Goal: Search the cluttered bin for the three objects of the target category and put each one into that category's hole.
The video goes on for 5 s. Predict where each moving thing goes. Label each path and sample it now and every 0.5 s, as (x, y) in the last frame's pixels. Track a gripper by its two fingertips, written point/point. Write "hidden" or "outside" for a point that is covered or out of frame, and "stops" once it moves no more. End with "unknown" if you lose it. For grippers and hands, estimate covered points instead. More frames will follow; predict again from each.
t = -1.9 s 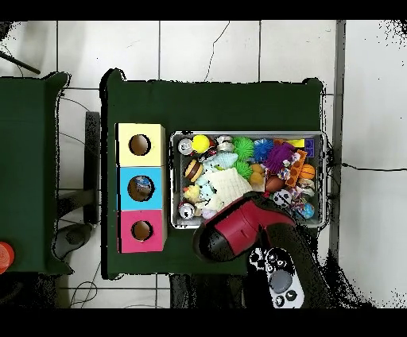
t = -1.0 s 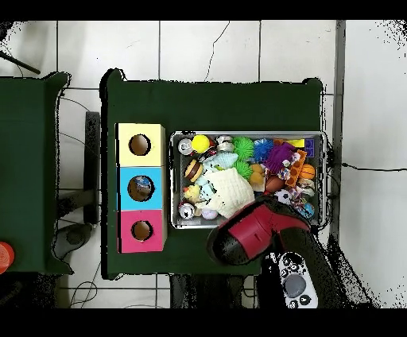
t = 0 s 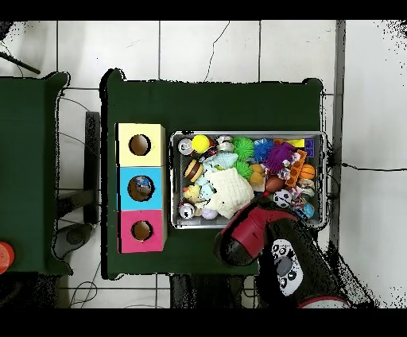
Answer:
robot gripper: (243, 217)/(259, 217) (242, 214)/(258, 214) (248, 213)/(264, 213) (255, 214)/(272, 214) (257, 214)/(274, 214) (260, 215)/(277, 215) stops

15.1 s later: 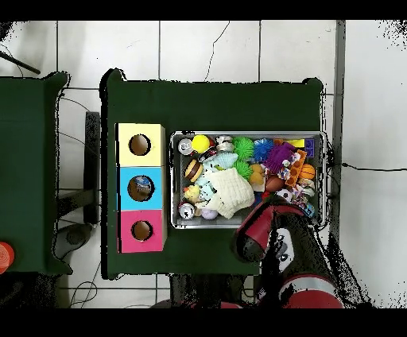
small soccer ball: (283, 198) (283, 198) (283, 198) (283, 198) (284, 197) (286, 194) (285, 195) (276, 198) (259, 206) (254, 211) (254, 211)
blue crumpled wrapper: hidden hidden (289, 212) (289, 212) (292, 210) (294, 207) (292, 205) (289, 200) (284, 196) stops
robot gripper: (259, 214)/(275, 214) (258, 214)/(274, 216) (258, 212)/(274, 217) (259, 211)/(275, 217) (263, 209)/(279, 217) (268, 206)/(284, 216) (272, 202)/(288, 211) (278, 200)/(292, 208) (277, 197)/(292, 205) stops

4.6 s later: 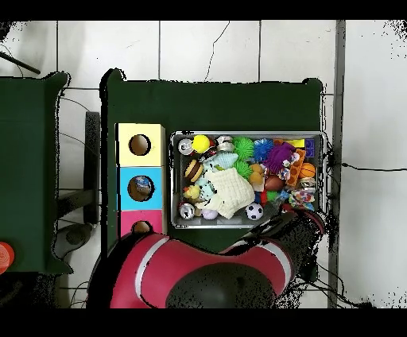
multicolored crumpled wrapper: (301, 199) (300, 199) (298, 201) (294, 205) (292, 210) (294, 212) stops
crushed silver can: (307, 184) (306, 186) (304, 186) (302, 187) stops
blue crumpled wrapper: (284, 196) (282, 196) (281, 196) (279, 198) (279, 202) (279, 205) (278, 207) stops
robot gripper: (277, 197)/(291, 205) (275, 198)/(289, 206) (273, 198)/(287, 206) (270, 200)/(285, 208) (269, 202)/(284, 210) (269, 204)/(284, 211) (265, 206)/(280, 213) (259, 207)/(274, 213) stops

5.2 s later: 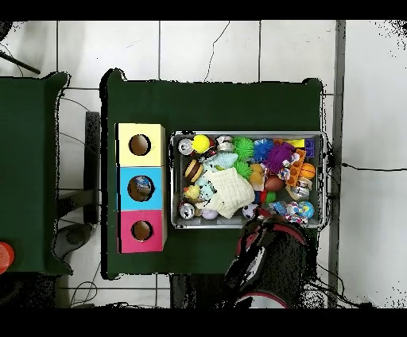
robot gripper: (259, 207)/(272, 212) (261, 208)/(272, 212) (261, 208)/(272, 212) (258, 206)/(270, 210) (256, 204)/(268, 208) (256, 199)/(267, 203) (256, 194)/(267, 198) (259, 187)/(270, 191) (264, 175)/(275, 179) (266, 170)/(277, 174) (267, 170)/(279, 174)

